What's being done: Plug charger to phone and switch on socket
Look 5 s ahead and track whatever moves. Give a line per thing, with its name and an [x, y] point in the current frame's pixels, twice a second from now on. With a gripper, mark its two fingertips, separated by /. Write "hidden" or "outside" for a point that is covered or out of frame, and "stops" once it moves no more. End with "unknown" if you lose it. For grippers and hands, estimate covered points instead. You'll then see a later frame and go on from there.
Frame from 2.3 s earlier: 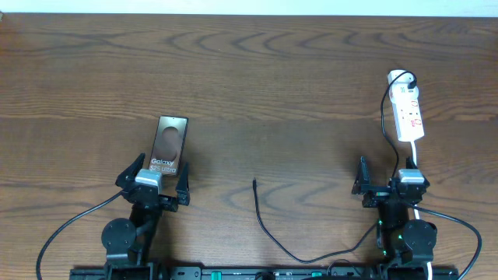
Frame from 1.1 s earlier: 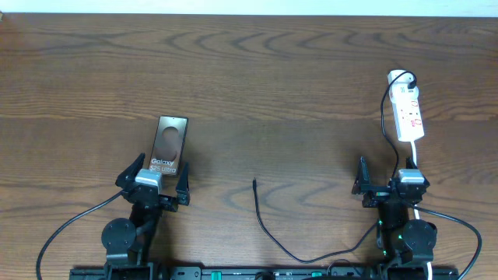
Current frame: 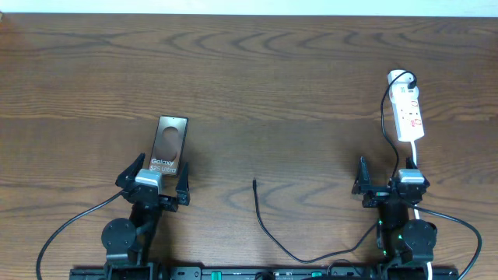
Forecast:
robot's left gripper: [146, 155]/[187, 165] [146, 155]/[187, 164] [144, 156]/[185, 165] [137, 145]/[179, 151] [127, 146]/[170, 145] [135, 153]/[175, 151] [149, 148]/[176, 146] [143, 151]/[178, 150] [142, 139]/[177, 141] [145, 124]/[181, 129] [155, 134]/[189, 139]

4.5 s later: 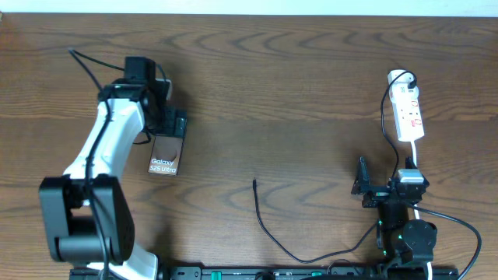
robot's left gripper: [145, 124]/[181, 129] [155, 134]/[189, 139] [154, 135]/[188, 140] [153, 137]/[187, 142] [155, 141]/[188, 146] stops

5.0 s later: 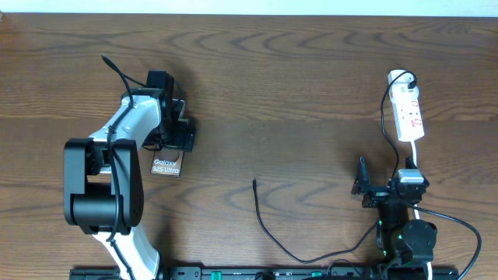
Galaxy S25 Ultra phone: [170, 146] [170, 146] [170, 146] [172, 147] [173, 147] [173, 147] [172, 147] [172, 148] [194, 140] [227, 123] [237, 115]
robot's left gripper: [155, 142]/[188, 147] [158, 143]/[190, 148] [158, 143]/[191, 148] [160, 143]/[189, 148] [161, 144]/[188, 148] [162, 144]/[187, 148] [162, 144]/[187, 148] [160, 149]/[186, 153] [178, 140]/[202, 141] [222, 126]/[237, 118] [238, 121]/[241, 98]

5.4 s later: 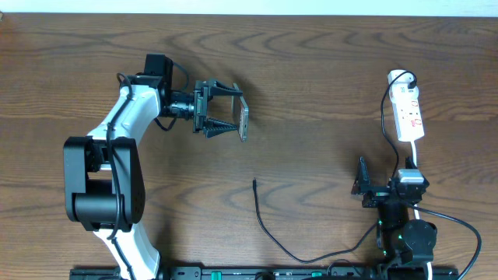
Galaxy S25 Ultra phone: [240, 112] [237, 111] [234, 109] [233, 109] [233, 109] [233, 106] [228, 101] [222, 98] [223, 89] [223, 88] [223, 84]
robot's left gripper: [238, 124]/[241, 95] [236, 123]/[238, 93] [232, 121]/[233, 90] [232, 121]/[233, 90] [232, 121]/[233, 90] [232, 119]/[233, 89] [225, 112]/[231, 88] [213, 104]/[224, 84] [216, 97]/[226, 77] [217, 96]/[226, 75] [218, 91]/[226, 69]
robot's right gripper: [361, 159]/[405, 158] [361, 159]/[405, 158] [361, 159]/[405, 158] [361, 159]/[405, 158] [361, 159]/[405, 158] [361, 159]/[405, 158] [361, 159]/[405, 158] [361, 159]/[405, 158] [360, 154]/[404, 151] [342, 141]/[375, 127] [286, 93]/[294, 91]

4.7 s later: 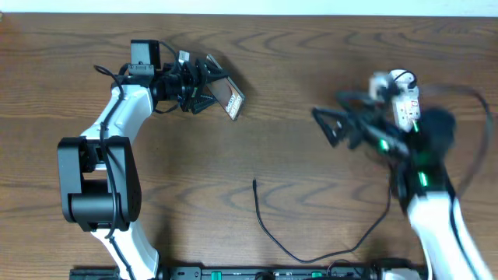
Galaxy S25 Ultra phone: [223, 87] [223, 83] [233, 85] [246, 90] [259, 95] [259, 95] [259, 96] [260, 96] [279, 81] [272, 74] [260, 75]
robot's left gripper: [218, 95]/[227, 74] [217, 92]/[224, 68] [236, 99]/[245, 75] [249, 106]/[258, 80] [251, 107]/[261, 81] [251, 106]/[261, 81] [251, 106]/[260, 81] [251, 109]/[263, 79] [253, 109]/[264, 78] [246, 93]/[255, 64] [240, 79]/[248, 51]
robot's right gripper: [313, 110]/[333, 95] [282, 92]/[287, 93] [258, 108]/[268, 103] [252, 110]/[265, 100] [249, 106]/[261, 103] [253, 107]/[259, 106] [257, 107]/[257, 107] [258, 108]/[258, 108] [277, 93]/[277, 93] [268, 79]/[268, 80] [247, 84]/[247, 85]

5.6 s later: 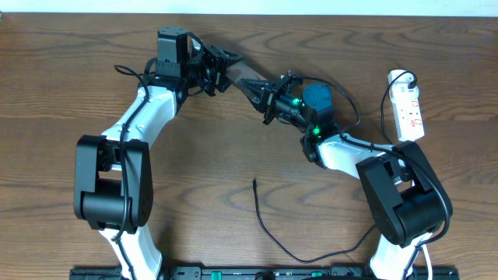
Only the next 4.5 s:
Galaxy S25 Ultra phone: [245, 76] [244, 75] [223, 75] [198, 76] [173, 77] stops
robot's left gripper: [240, 70]/[243, 57] [241, 65]/[241, 63] [214, 59]/[215, 57] [173, 60]/[172, 58] stops
robot's right gripper: [240, 83]/[240, 84] [241, 80]/[240, 84] [254, 59]/[246, 87] [255, 94]/[263, 117] [240, 131]/[269, 139] [242, 151]/[274, 156] [237, 186]/[268, 186] [244, 197]/[270, 197] [249, 197]/[265, 198] [257, 197]/[257, 197]

